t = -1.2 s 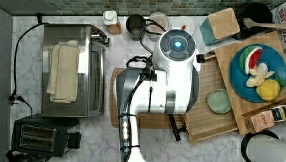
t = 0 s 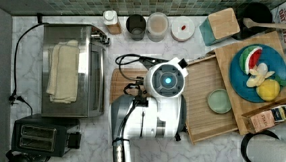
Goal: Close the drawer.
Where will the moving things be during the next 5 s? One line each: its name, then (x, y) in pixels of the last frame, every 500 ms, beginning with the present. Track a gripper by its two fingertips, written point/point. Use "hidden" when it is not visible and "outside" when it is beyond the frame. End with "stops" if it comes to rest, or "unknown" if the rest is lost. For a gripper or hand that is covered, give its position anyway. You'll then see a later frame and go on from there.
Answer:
wooden drawer with black handle: (202, 99) (202, 99) (202, 99) (202, 99) (202, 99) (203, 99) (207, 97) (216, 94) (229, 90) (239, 87) (242, 86)
small green bowl: (220, 101) (220, 101) (220, 101) (220, 101) (220, 101) (220, 101) (224, 100) (232, 97) hidden hidden hidden
gripper: (155, 83)/(150, 83) (141, 90)/(136, 90) (142, 94)/(139, 95) (145, 98)/(141, 99) (148, 103)/(145, 105) (159, 105)/(156, 106) (170, 107)/(166, 108) (178, 105)/(175, 107) (192, 98)/(188, 99) (209, 92)/(206, 94) (209, 90)/(206, 92)

